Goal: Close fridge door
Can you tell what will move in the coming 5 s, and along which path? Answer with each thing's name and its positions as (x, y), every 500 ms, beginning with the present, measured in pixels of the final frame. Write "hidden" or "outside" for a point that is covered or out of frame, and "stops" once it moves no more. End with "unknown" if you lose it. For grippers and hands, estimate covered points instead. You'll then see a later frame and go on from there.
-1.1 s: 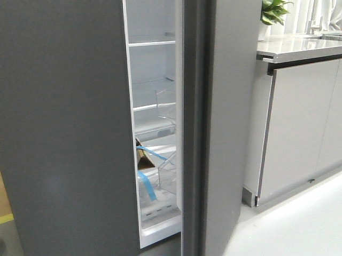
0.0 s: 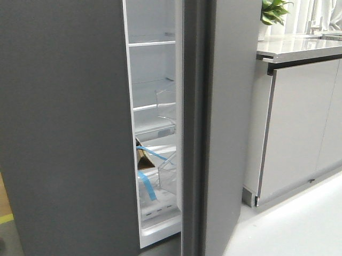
grey fridge door: (214, 123) (208, 123) (202, 123) (204, 123) (200, 124) (199, 124) (205, 125) (212, 125) (219, 125) (224, 125) (224, 125)

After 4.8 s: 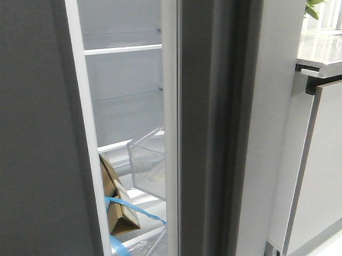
grey fridge door: (224, 125) (224, 125) (224, 125) (205, 125) (185, 123) stops

